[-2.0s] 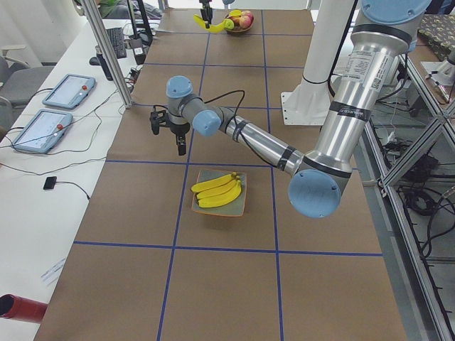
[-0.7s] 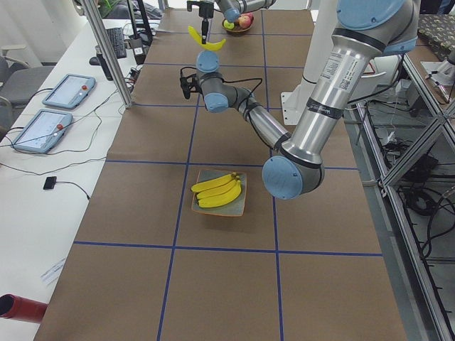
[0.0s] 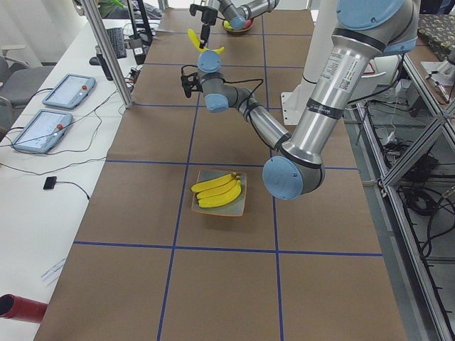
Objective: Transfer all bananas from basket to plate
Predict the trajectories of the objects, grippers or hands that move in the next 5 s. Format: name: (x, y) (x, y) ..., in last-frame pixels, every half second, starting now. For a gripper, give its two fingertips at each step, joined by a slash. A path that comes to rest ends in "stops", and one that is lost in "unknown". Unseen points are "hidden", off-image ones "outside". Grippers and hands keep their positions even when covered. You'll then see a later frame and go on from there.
yellow banana: (204, 46) (218, 51) (225, 50) (226, 49) (225, 47) (225, 46) (224, 47) (224, 47) (225, 48) (229, 48) (230, 49)
robot's left gripper: (208, 102)/(203, 85) (213, 92)/(206, 73) (218, 80)/(208, 63) (221, 69)/(208, 54) (226, 64)/(211, 51) (233, 62)/(218, 50) stops
robot's right gripper: (203, 52)/(204, 54) (212, 53)/(214, 57) (218, 52)/(221, 56) (220, 51)/(223, 57) (218, 50)/(221, 55) (216, 48)/(220, 54) (215, 49)/(219, 54) (215, 49)/(219, 54) (217, 51)/(222, 57) stops

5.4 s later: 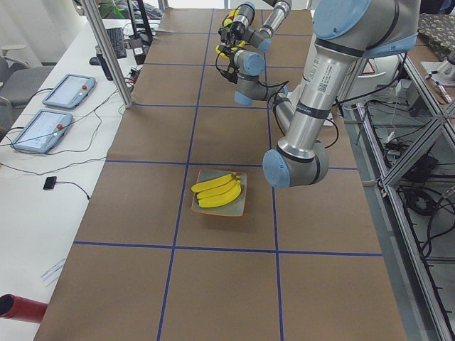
yellow banana: (230, 50) (231, 50) (232, 51) (232, 51) (232, 52) (232, 53) (227, 67) (221, 83) (218, 106) (216, 134) (215, 161)
robot's left gripper: (236, 60)/(222, 50) (236, 59)/(222, 49) (233, 58)/(224, 52) (232, 58)/(226, 53) (232, 58)/(226, 54) (232, 59)/(226, 55) (227, 66)/(221, 61) (221, 83)/(216, 77) (221, 110)/(218, 101) (218, 141)/(216, 132) (213, 166)/(211, 156)
robot's right gripper: (222, 52)/(226, 58) (223, 53)/(227, 59) (223, 53)/(227, 59) (223, 54)/(227, 60) (221, 51)/(229, 61) (220, 48)/(230, 62) (216, 46)/(224, 59) (207, 48)/(212, 56) (201, 49)/(204, 51) (200, 47)/(201, 44) (200, 47)/(202, 43)

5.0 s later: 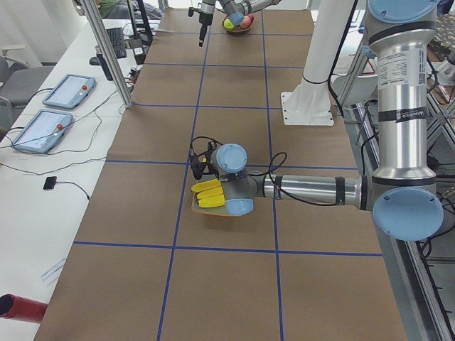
yellow banana: (215, 161) (217, 174) (217, 178) (219, 180) (220, 180) (220, 180) (220, 181) (222, 182) (223, 184) stops
robot's left gripper: (213, 165)/(211, 156) (217, 172)/(213, 164) (218, 177)/(213, 169) (219, 183)/(214, 176) (222, 188)/(216, 181) (222, 187)/(216, 180) (219, 181)/(213, 175) (219, 185)/(213, 179) (220, 187)/(214, 181) (226, 195)/(215, 184) (229, 198)/(214, 182)

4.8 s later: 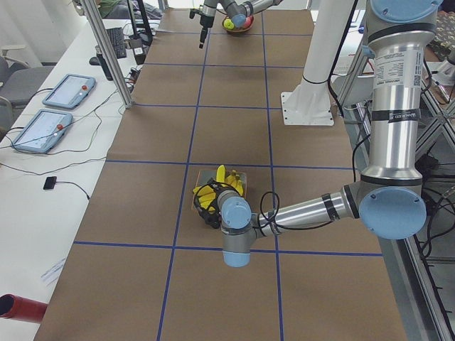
robot's left gripper: (228, 197)/(215, 183) (224, 192)/(209, 176) (197, 191)/(186, 170) (172, 197)/(165, 173) (147, 198)/(145, 172) (134, 209)/(136, 184) (146, 223)/(151, 200) (171, 239)/(177, 216) (191, 230)/(194, 207) (193, 234)/(197, 210) (194, 237)/(198, 213)
robot's right gripper: (201, 49)/(202, 44) (201, 49)/(202, 44) (200, 46)/(201, 39) (200, 37)/(200, 29) (202, 31)/(202, 22) (207, 25)/(206, 16) (212, 19)/(212, 11) (216, 11)/(216, 5) (219, 9)/(220, 3) (219, 7)/(220, 2) (218, 4)/outside

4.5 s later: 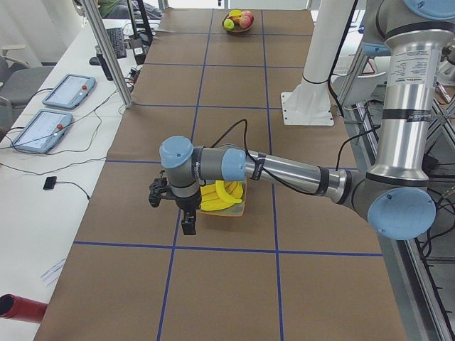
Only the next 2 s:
robot's left gripper: (193, 234)/(197, 210) (194, 237)/(198, 214) (194, 239)/(198, 215) (192, 245)/(197, 220) (191, 246)/(196, 221)

